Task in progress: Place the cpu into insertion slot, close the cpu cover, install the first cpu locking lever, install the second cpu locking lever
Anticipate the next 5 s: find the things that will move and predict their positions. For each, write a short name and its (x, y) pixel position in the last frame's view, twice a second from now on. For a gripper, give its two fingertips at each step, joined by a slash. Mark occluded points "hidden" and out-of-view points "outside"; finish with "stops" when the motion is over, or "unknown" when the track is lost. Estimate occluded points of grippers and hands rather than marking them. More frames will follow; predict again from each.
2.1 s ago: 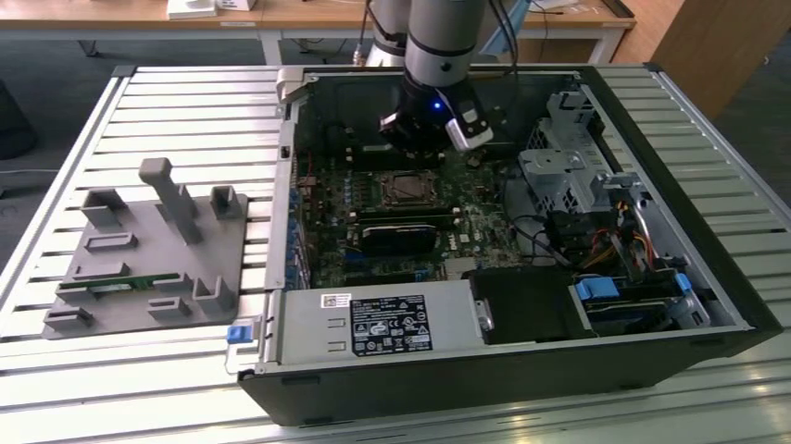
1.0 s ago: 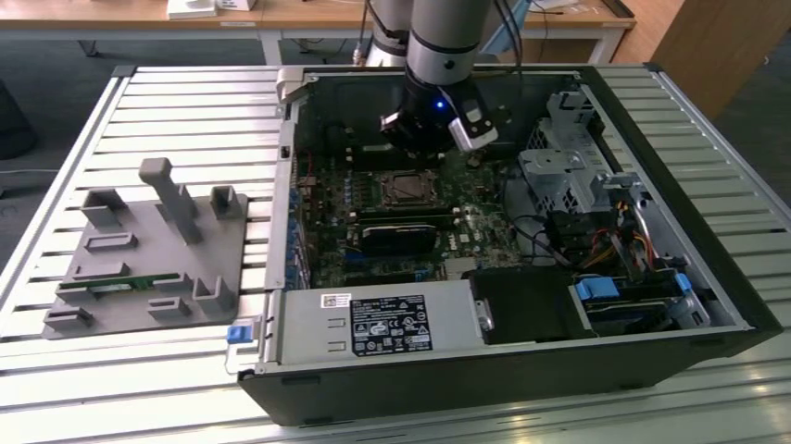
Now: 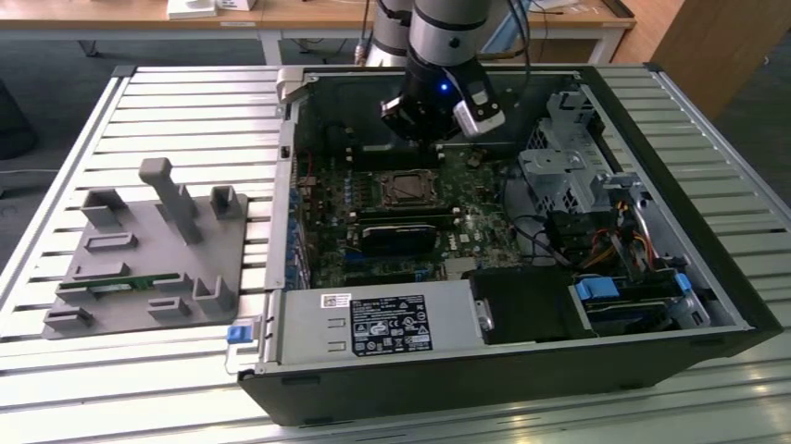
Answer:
gripper: (419, 162)/(419, 162) (421, 169)/(420, 169) (422, 177)/(422, 177) (424, 186)/(423, 186) (424, 194)/(424, 194) (418, 198)/(418, 198) (406, 199)/(406, 199) (396, 201)/(396, 201) (395, 205)/(395, 205) stops

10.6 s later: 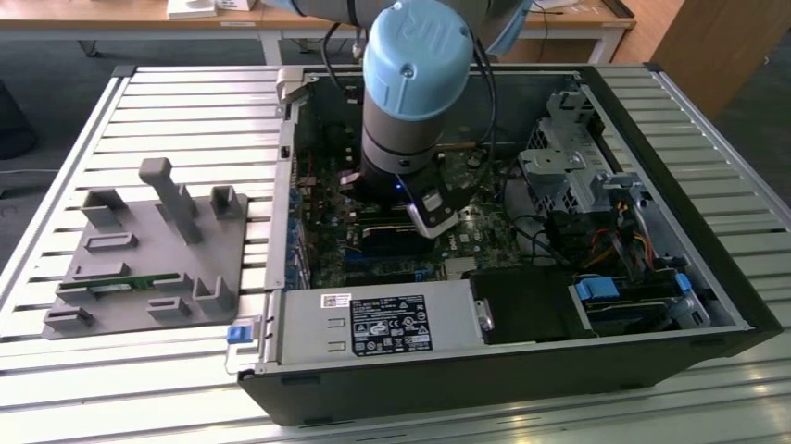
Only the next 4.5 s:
gripper: (384, 214)/(384, 214) (384, 212)/(383, 212) (383, 210)/(383, 210) (383, 210)/(382, 210) (381, 210)/(381, 210) (380, 209)/(380, 209) (380, 209)/(379, 209) (380, 202)/(380, 202) (380, 197)/(380, 197) (380, 193)/(380, 193)

